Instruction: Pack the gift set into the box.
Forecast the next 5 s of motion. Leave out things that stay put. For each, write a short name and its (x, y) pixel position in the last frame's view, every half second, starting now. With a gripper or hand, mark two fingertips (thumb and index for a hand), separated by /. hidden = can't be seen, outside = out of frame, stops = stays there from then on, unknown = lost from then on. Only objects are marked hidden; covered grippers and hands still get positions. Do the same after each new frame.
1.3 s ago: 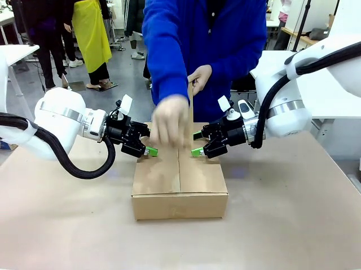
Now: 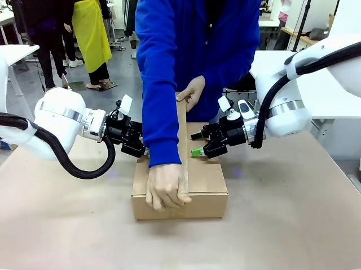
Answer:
brown packing tape roll: (180, 104) (180, 104) (179, 104) (179, 105) hidden hidden hidden (214, 112) hidden (230, 125) (233, 127)
brown tape strip: (182, 154) (181, 156) (180, 158) (179, 159) (179, 161) (179, 164) stops
hand on the left: (190, 200)/(182, 205) (192, 178)/(184, 193) (194, 157)/(186, 181) (195, 137)/(186, 166) (195, 123)/(185, 149) (193, 110)/(183, 133) (184, 112)/(178, 127) (177, 122)/(172, 131) (178, 122)/(173, 133) outside outside
hand on the right: (177, 99)/(185, 111) (176, 100)/(185, 111) (175, 101)/(184, 112) (175, 102)/(184, 113) (179, 104)/(185, 114) (181, 107)/(185, 117) (191, 110)/(195, 119) (212, 109)/(218, 117) outside (222, 126)/(231, 126) (225, 128)/(234, 127)
robot's left gripper: (157, 153)/(159, 137) (157, 153)/(159, 137) (157, 153)/(159, 137) (157, 154)/(159, 137) (157, 154)/(159, 137) (157, 154)/(159, 137) (157, 154)/(159, 137) (157, 154)/(159, 137) (157, 154)/(159, 137) (114, 134)/(118, 116) (96, 132)/(96, 117)
robot's right gripper: (192, 139)/(192, 153) (192, 139)/(192, 153) (192, 139)/(192, 153) (192, 139)/(192, 153) (192, 139)/(192, 153) (192, 139)/(192, 153) (192, 139)/(192, 153) (192, 139)/(192, 153) (192, 139)/(192, 153) (249, 117)/(246, 131) (271, 117)/(266, 129)

